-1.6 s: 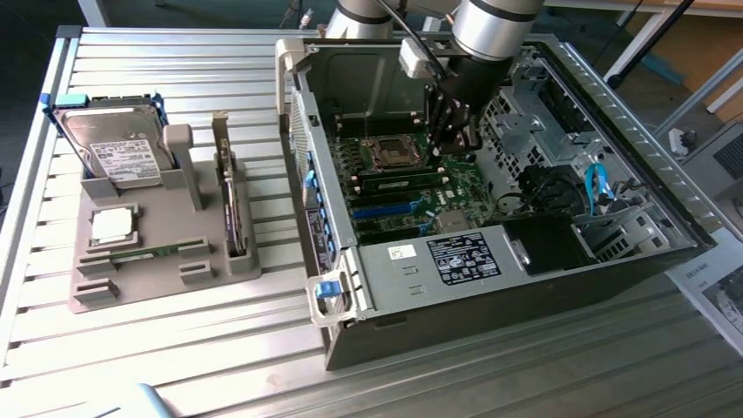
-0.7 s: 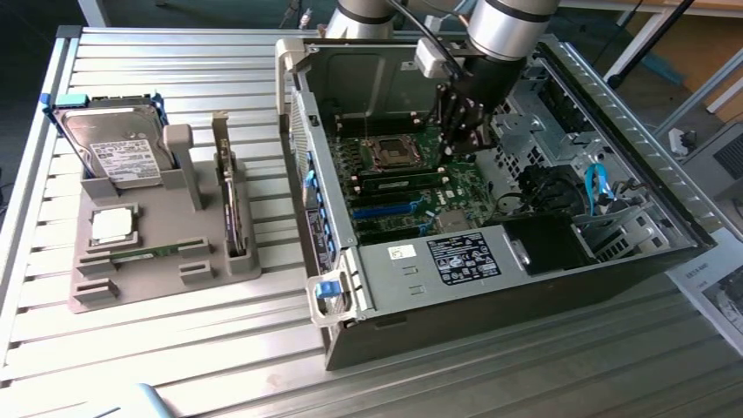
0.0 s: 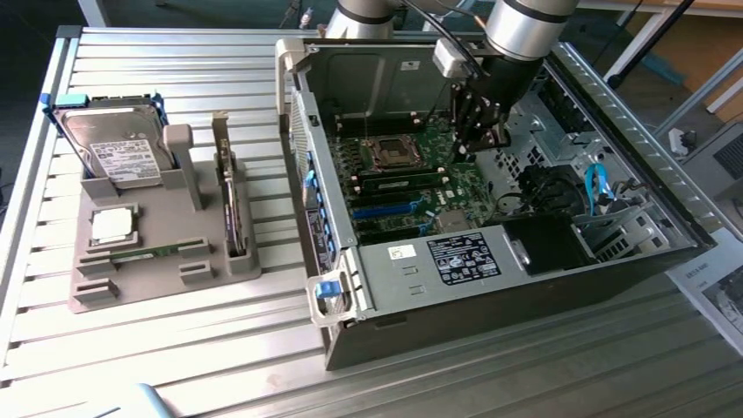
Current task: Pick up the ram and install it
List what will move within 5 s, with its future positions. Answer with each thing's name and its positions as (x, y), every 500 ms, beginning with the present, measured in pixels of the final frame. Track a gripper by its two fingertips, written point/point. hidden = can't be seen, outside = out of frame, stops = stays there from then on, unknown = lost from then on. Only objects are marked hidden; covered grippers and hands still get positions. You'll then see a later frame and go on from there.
black robot gripper: (454, 163)/(459, 163) (453, 165)/(458, 165) (452, 167)/(456, 167) (449, 170)/(454, 170) stops

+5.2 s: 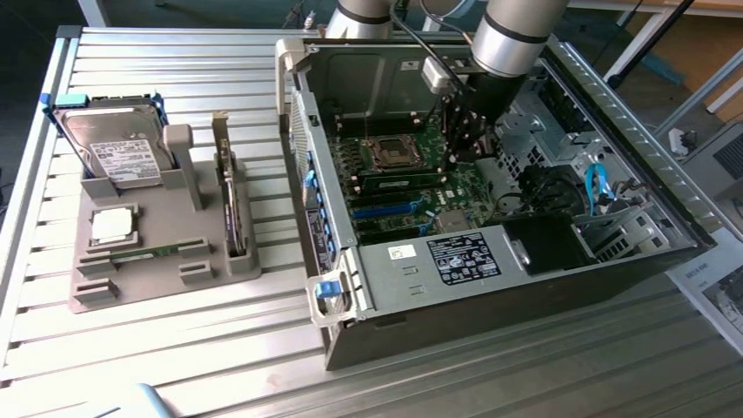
black robot gripper: (445, 171)/(449, 171) (436, 171)/(441, 171) (426, 172)/(431, 172) (415, 172)/(420, 172) (404, 173)/(409, 173) (401, 174)/(406, 174) stops

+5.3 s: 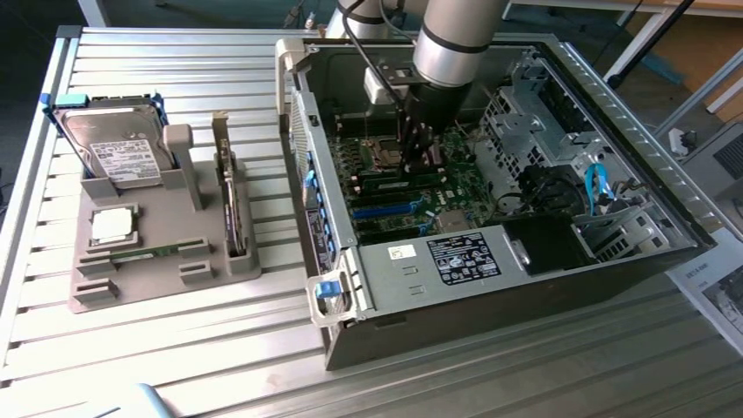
black robot gripper: (398, 179)/(403, 179) (398, 179)/(403, 179) (399, 178)/(404, 178) (401, 175)/(405, 175) (399, 173)/(404, 173) (392, 173)/(397, 173) (383, 173)/(387, 173) (372, 175)/(376, 175) (367, 177)/(371, 177) stops

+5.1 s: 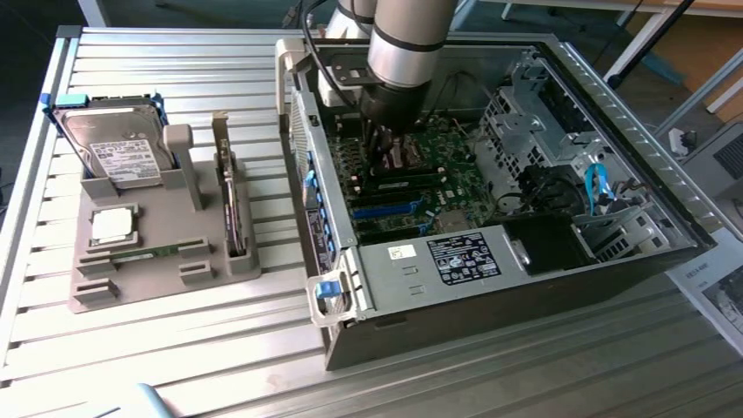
black robot gripper: (365, 182)/(369, 182) (365, 182)/(369, 182) (365, 183)/(369, 183) (365, 183)/(369, 183) (365, 182)/(370, 182) (366, 180)/(370, 180) (366, 177)/(371, 177) (367, 173)/(371, 173) (366, 169)/(371, 169) stops

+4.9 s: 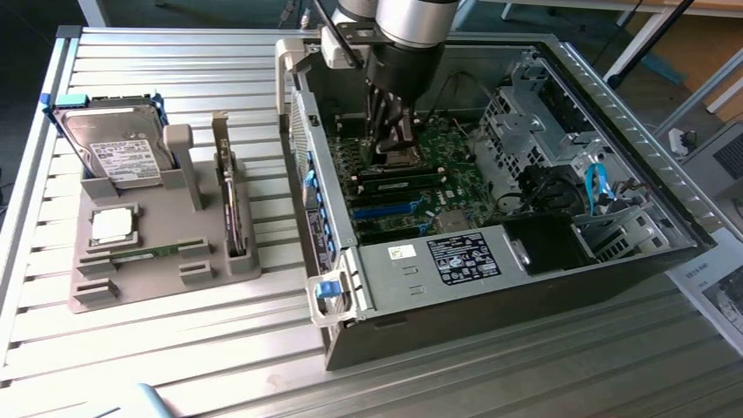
black robot gripper: (366, 164)/(370, 164) (376, 164)/(380, 164) (386, 163)/(391, 163) (396, 160)/(401, 160) (407, 156)/(411, 156) (417, 153)/(421, 153) (426, 148)/(430, 148) (429, 136)/(434, 136) (433, 125)/(437, 125) stops

